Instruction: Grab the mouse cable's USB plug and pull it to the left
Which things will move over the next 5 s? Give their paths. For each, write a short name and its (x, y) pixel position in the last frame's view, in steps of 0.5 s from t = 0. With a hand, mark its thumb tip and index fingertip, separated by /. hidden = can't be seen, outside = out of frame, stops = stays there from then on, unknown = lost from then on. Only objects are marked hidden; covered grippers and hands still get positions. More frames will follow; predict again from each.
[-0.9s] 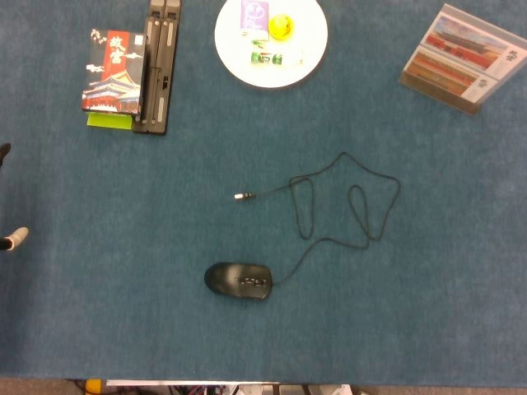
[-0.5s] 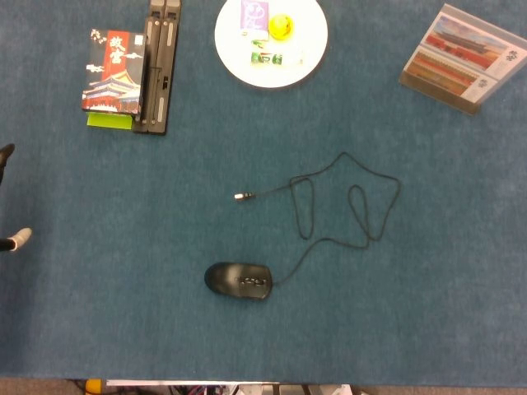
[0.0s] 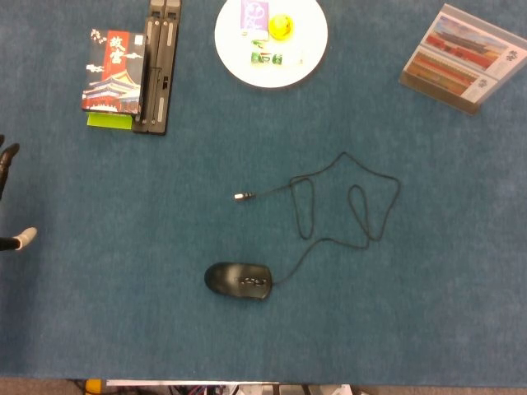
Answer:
five-fingered robot hand: (35, 230)/(17, 146) (78, 235)/(67, 156) (129, 237)/(128, 167) (167, 228)/(173, 172) (194, 217)/(201, 172) (210, 211)/(216, 174) (222, 204)/(224, 173) (234, 204)/(232, 177) (242, 205)/(240, 181) (247, 202)/(244, 184) (245, 200)/(243, 188)

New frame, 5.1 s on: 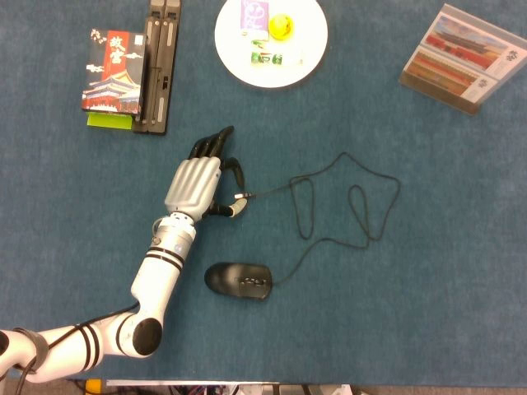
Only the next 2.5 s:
USB plug on black mouse cable: (245, 196) (245, 192) (248, 191) (242, 185) (222, 197) (204, 222)
five-fingered robot hand: (245, 199)/(243, 188) (244, 195)/(243, 189) (249, 194)/(244, 192) (242, 188)/(237, 185) (219, 200)/(216, 195) (200, 225)/(198, 218)

